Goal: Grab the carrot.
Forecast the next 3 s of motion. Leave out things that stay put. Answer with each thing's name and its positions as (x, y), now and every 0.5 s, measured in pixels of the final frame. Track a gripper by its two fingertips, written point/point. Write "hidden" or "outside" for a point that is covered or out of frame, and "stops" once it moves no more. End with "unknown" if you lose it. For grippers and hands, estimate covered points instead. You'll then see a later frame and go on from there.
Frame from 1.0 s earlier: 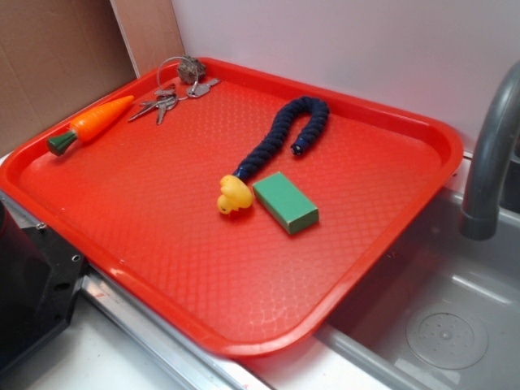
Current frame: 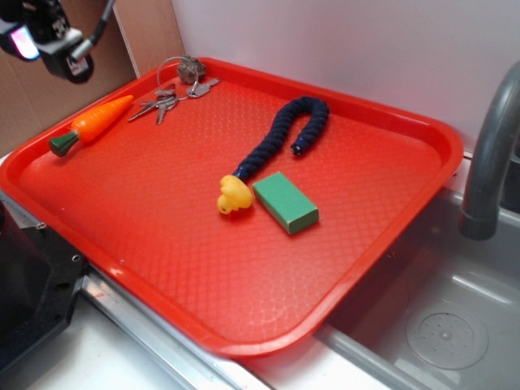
orange toy carrot: (93, 123) (93, 123) (93, 123) (93, 123) (99, 129) (113, 143) (113, 149)
robot's right gripper: (36, 55)/(78, 71) (49, 74)/(90, 90) (82, 88)/(118, 107) (76, 116)/(111, 133) (113, 115)/(148, 132) (130, 129)/(168, 145) (148, 135)/(168, 150)

